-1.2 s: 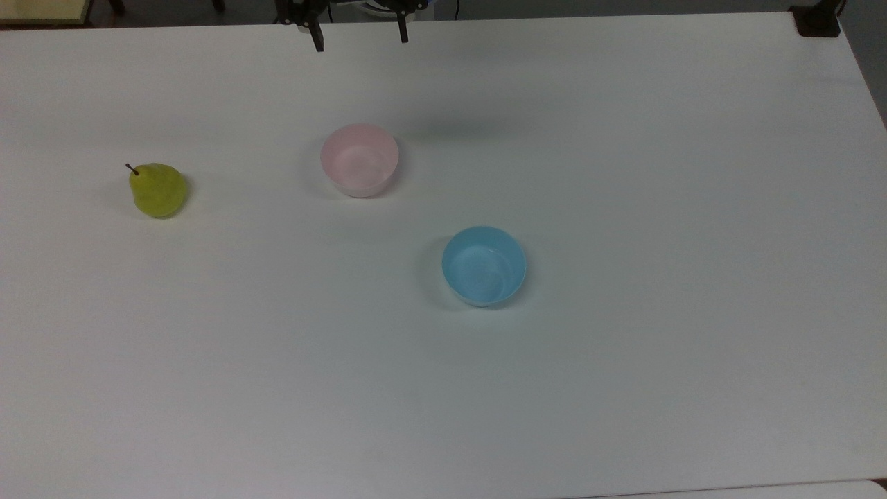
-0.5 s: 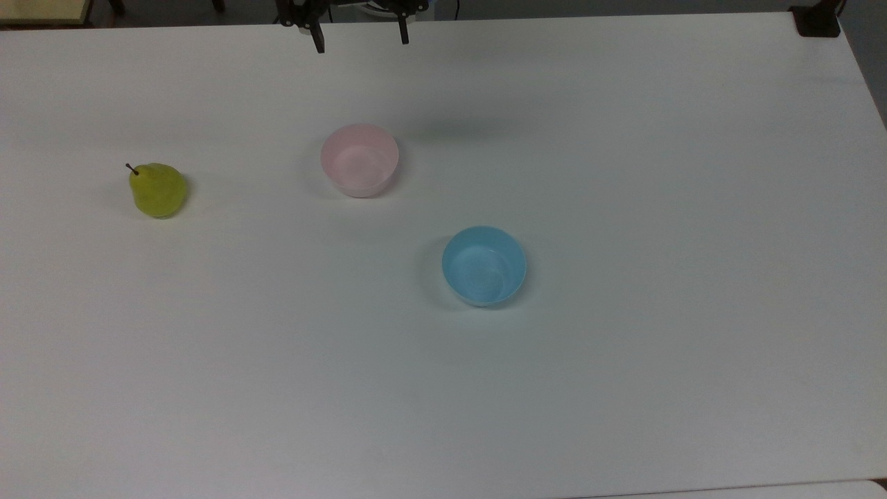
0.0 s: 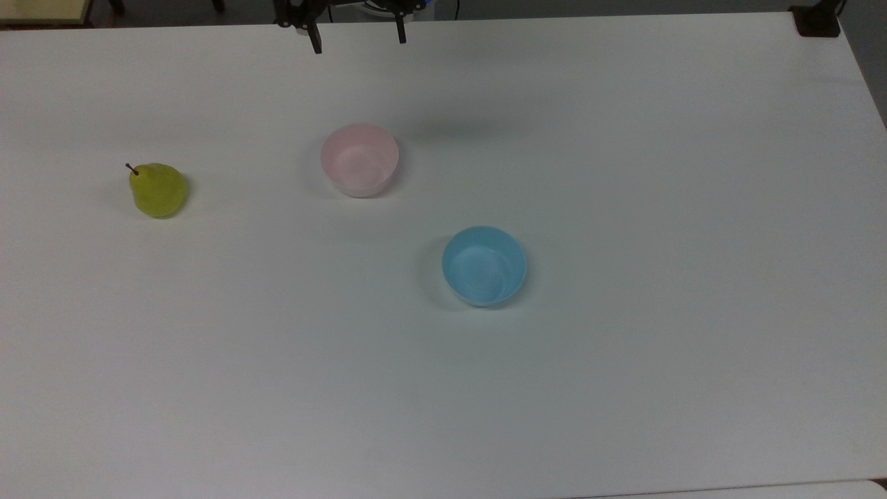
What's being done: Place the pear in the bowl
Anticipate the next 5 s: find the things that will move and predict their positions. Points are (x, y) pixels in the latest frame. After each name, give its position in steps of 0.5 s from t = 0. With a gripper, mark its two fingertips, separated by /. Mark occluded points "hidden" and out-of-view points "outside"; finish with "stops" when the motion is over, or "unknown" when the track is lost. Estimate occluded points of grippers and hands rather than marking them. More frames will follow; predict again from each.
green pear: (158, 190) (158, 190) (158, 190) (158, 190) (158, 190) (160, 189) (163, 167) (224, 111) (314, 79) (365, 109) (370, 151)
gripper: (321, 61)/(398, 55) (227, 56)/(304, 38) (114, 85)/(190, 82) (85, 137)/(155, 140) (118, 178)/(182, 180) (133, 194)/(190, 196) (136, 186)/(179, 187) (179, 125)/(229, 123) (296, 82)/(348, 78) (347, 130)/(393, 126) (351, 172)/(393, 167)

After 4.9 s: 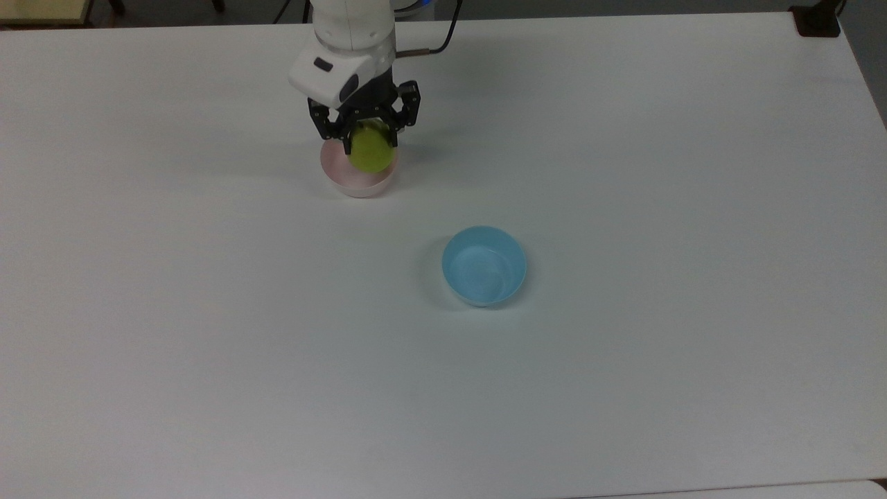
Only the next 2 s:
green pear: (370, 147) (368, 163) (360, 167) stops
gripper: (351, 164)/(394, 160) (349, 181)/(390, 176) (327, 171)/(383, 168) (294, 110)/(363, 110) (293, 62)/(370, 64)

